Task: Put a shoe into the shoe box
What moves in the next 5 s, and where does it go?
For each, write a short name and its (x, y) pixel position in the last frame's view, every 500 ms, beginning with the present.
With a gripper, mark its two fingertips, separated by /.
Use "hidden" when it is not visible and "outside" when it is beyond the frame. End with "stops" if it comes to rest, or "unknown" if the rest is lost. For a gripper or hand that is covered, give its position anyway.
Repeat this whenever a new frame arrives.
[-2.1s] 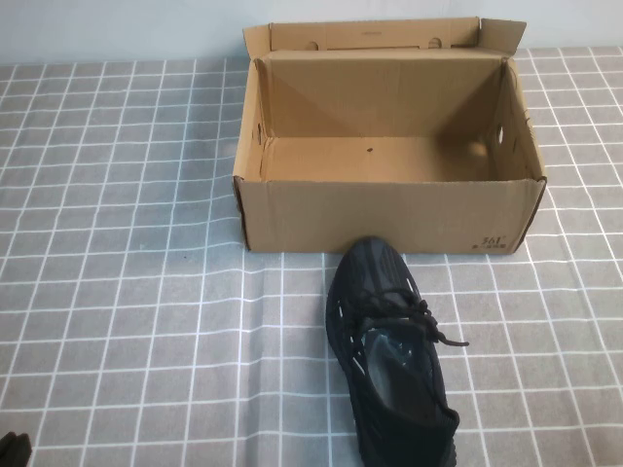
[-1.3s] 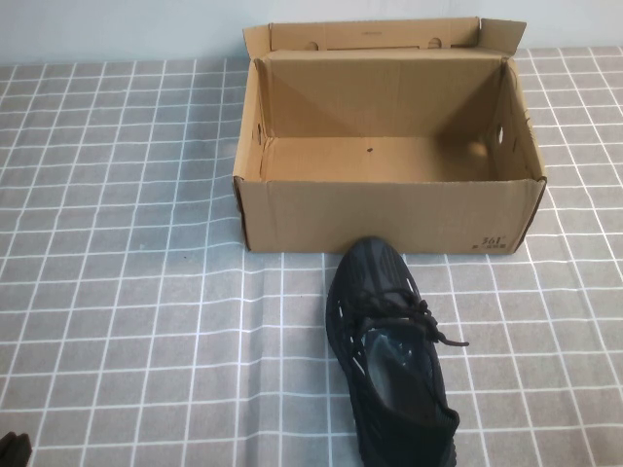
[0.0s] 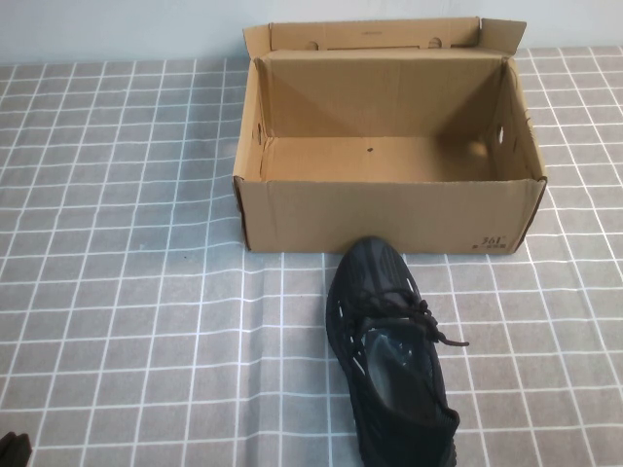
black sneaker: (391, 358) (391, 358) (391, 358) (391, 358) (391, 358) (391, 358) (402, 361) (428, 370) (413, 314) (369, 256) (348, 208)
robot's left gripper: (16, 447)/(16, 447) (16, 447)/(16, 447) (16, 447)/(16, 447) (16, 447)/(16, 447) (16, 447)/(16, 447) (16, 447)/(16, 447) (16, 447)/(16, 447) (16, 447)/(16, 447) (16, 447)/(16, 447) outside outside
robot's right gripper: outside outside (453, 340)/(453, 340) (403, 364)/(407, 322) (385, 332)/(388, 296) (385, 334)/(387, 301) (386, 330)/(387, 323) (423, 306)/(424, 304) (418, 216)/(419, 214) (358, 152)/(359, 150) (363, 116)/(365, 115)

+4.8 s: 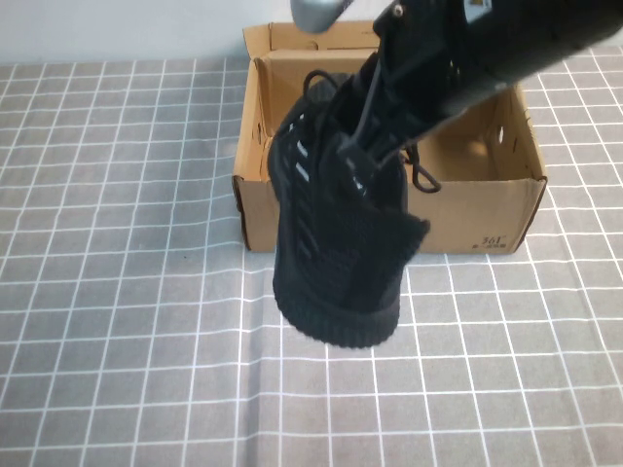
black sneaker: (341, 216) (358, 197) (370, 173) (375, 167) (383, 160) (390, 154) (401, 141) (394, 140) (377, 147) (389, 107) (399, 95)
robot's left gripper: outside (42, 266)/(42, 266) (269, 174)/(269, 174) (332, 133)/(383, 195) (316, 144)/(375, 189) (319, 152)/(360, 189) (334, 167)/(346, 180) (333, 171)/(336, 174) (323, 169)/(324, 171) (350, 68)/(351, 70) (347, 80)/(347, 82)
robot's right gripper: (350, 120)/(351, 118) (372, 112)/(373, 111) (388, 98)/(389, 98) (391, 103)/(392, 102) (388, 102)/(389, 101) (387, 101)/(389, 100) (384, 103)/(386, 102) (382, 103)/(384, 101) (383, 91)/(397, 84) (486, 15)/(487, 15) outside

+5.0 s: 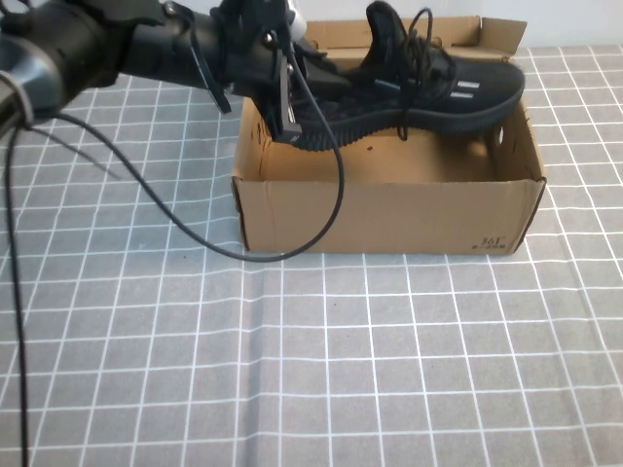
black sneaker: (399, 95) (391, 115) (389, 138) (384, 141) (380, 144) stops
robot's left gripper: (347, 80)/(347, 82) (352, 102)/(352, 104) (350, 123)/(350, 124) (339, 90)/(350, 116) (320, 49)/(351, 51) (348, 73)/(382, 79) (305, 86)/(333, 101) (298, 102)/(319, 116) (311, 114)/(316, 117) (317, 85)/(317, 85) (306, 81)/(331, 98)

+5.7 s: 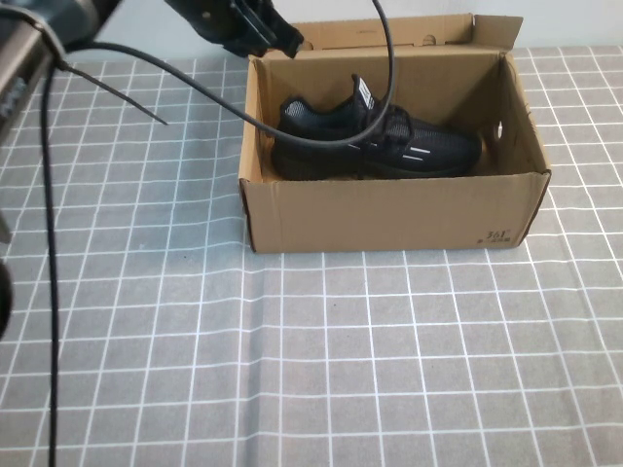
robot's left gripper: (261, 40)/(264, 41) outside outside (25, 189)/(26, 189) (74, 379)/(74, 379) (98, 440)/(98, 441) (99, 444)/(99, 444) (100, 446)/(100, 446) stops

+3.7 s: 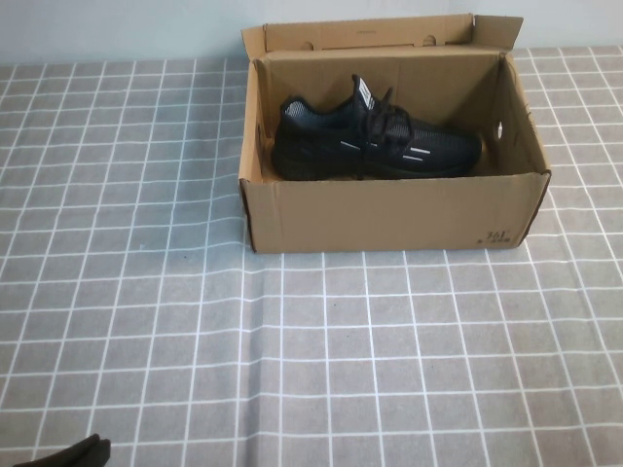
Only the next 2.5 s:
robot's left gripper: (100, 448)/(100, 448) (100, 449)/(100, 449) (100, 449)/(100, 449) (98, 448)/(98, 448) outside outside

